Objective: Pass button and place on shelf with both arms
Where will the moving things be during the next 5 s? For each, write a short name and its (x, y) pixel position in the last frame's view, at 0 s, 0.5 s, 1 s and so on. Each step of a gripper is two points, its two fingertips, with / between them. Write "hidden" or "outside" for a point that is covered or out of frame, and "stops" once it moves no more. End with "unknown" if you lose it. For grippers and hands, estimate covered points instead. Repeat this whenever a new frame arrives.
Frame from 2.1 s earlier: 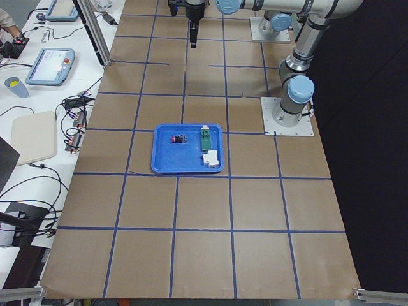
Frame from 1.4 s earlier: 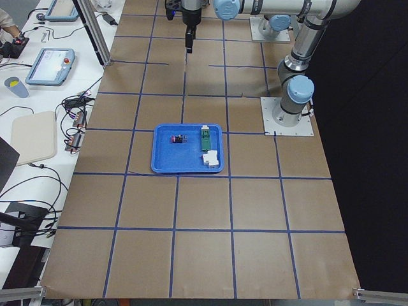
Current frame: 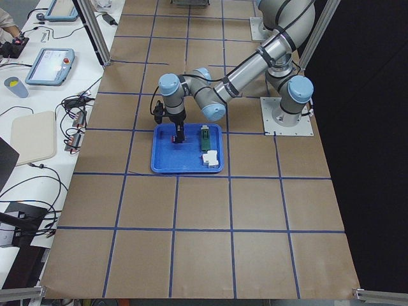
red and black push button: (179, 139) (177, 138) (175, 137) (173, 136) (170, 105) (170, 74) (176, 46) (182, 18) hidden hidden hidden
robot's left gripper: (183, 139)/(183, 125) (185, 144)/(185, 130) (185, 142)/(185, 136) (177, 139)/(179, 134) (169, 111)/(175, 108) (168, 69)/(174, 69) (176, 37)/(182, 38) (183, 19)/(188, 20) (189, 10)/(195, 11) stops

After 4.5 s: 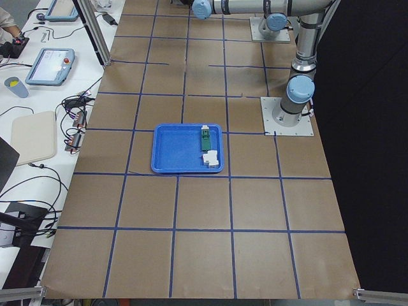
robot's left gripper: (190, 9)/(196, 10) (190, 9)/(196, 9) (191, 9)/(196, 9) (191, 8)/(196, 8) (191, 8)/(197, 8) (191, 7)/(197, 8) (191, 7)/(197, 7) (189, 6)/(196, 6) (181, 5)/(198, 7) (176, 25)/(193, 24) (189, 40)/(201, 30)

